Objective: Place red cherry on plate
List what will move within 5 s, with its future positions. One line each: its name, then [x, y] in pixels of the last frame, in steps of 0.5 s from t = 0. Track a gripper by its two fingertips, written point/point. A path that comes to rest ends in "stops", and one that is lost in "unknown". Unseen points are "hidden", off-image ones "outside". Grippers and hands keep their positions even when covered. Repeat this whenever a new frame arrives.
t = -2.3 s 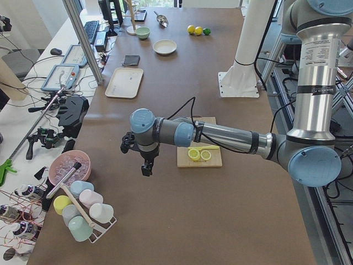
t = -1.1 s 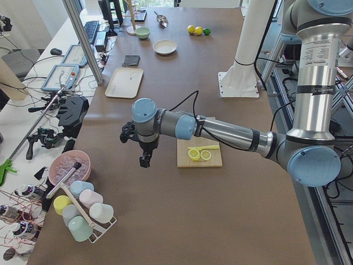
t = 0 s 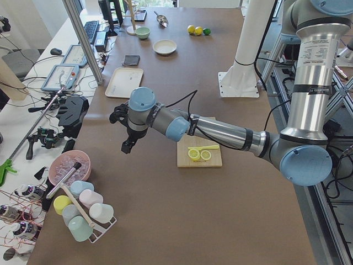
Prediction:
cream round plate: [164, 47] [164, 47] [164, 47] [165, 47] [165, 48] [167, 49] [165, 59] [163, 69] [164, 75] [166, 80] [168, 86]
robot's left gripper: [128, 151]/[140, 137] [126, 157]/[139, 143] [126, 157]/[138, 143] [126, 158]/[139, 144] [126, 158]/[139, 143] [126, 158]/[139, 143] [126, 158]/[139, 144] [126, 158]/[138, 143] [126, 157]/[139, 143] [126, 158]/[139, 144] [137, 138]/[143, 122]
robot's right gripper: [174, 7]/[172, 3] [170, 19]/[170, 15] [167, 33]/[168, 29] [167, 42]/[168, 39] [168, 45]/[169, 44] [168, 44]/[168, 44] [163, 46]/[163, 46] [165, 63]/[166, 63] [174, 76]/[174, 76] [172, 78]/[173, 77] [162, 57]/[165, 54]

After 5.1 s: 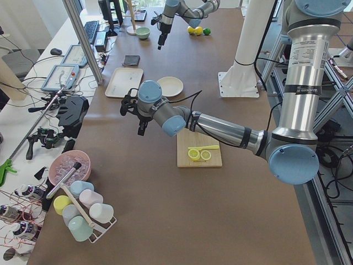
dark red cherry: hidden hidden [194, 128] [194, 128] [194, 128] [194, 128] [193, 126] [189, 119] [178, 102] [167, 86] [165, 85]
robot's left gripper: [141, 133]/[146, 117] [166, 118]/[168, 103] [183, 126]/[185, 113] [191, 130]/[193, 122] [192, 132]/[194, 125] [193, 131]/[194, 126] [193, 130]/[194, 126] [191, 122]/[192, 119] [178, 103]/[179, 100] [165, 88]/[166, 86] [163, 87]/[164, 80]
robot's right gripper: [160, 52]/[163, 48] [156, 26]/[158, 22] [160, 14]/[161, 10] [161, 13]/[162, 9] [162, 13]/[162, 9] [162, 13]/[162, 9] [161, 13]/[162, 9] [162, 13]/[162, 9] [163, 11]/[164, 7] [167, 6]/[167, 3] [174, 6]/[175, 3]

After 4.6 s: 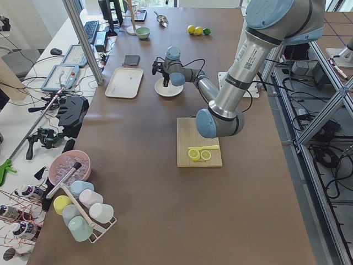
robot's left gripper: [165, 87]/[165, 85] [163, 87]/[164, 79] [159, 90]/[160, 79] [139, 112]/[145, 100] [130, 153]/[139, 138] [142, 187]/[149, 168] [149, 195]/[154, 175] [149, 189]/[152, 169] [153, 197]/[157, 176] [153, 200]/[157, 179] [154, 199]/[159, 178]
robot's right gripper: [167, 6]/[168, 2] [175, 7]/[175, 3] [178, 8]/[179, 4] [180, 7]/[180, 2] stops

